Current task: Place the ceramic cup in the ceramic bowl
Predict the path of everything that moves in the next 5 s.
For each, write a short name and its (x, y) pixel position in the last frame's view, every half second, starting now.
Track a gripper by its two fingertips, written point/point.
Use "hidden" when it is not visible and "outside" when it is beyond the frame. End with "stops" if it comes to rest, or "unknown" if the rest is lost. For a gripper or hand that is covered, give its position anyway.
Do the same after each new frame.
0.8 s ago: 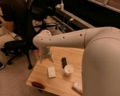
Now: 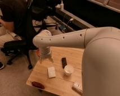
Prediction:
robot's right gripper: (43, 63)/(54, 62) (43, 63)/(54, 62) (43, 63)/(54, 62) (43, 63)/(54, 62) (43, 63)/(54, 62) (43, 63)/(54, 62) (43, 63)/(54, 62) (43, 63)/(54, 62) (43, 63)/(54, 62) (47, 63)/(58, 63) (60, 66)/(71, 67)

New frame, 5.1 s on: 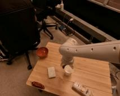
white ceramic cup: (69, 70) (69, 70) (69, 70) (67, 70) (67, 58) (56, 53) (46, 48) (37, 45) (39, 47) (42, 49) (42, 51)
robot's right gripper: (62, 66)/(73, 68) (68, 67)/(79, 70) (69, 71)/(79, 74) (69, 74)/(71, 74) (71, 59)/(72, 60) (64, 48)/(65, 48) (46, 47)/(47, 47) (42, 46)/(43, 46) (41, 50)/(45, 50) (43, 52)/(54, 50) (44, 52)/(55, 54)

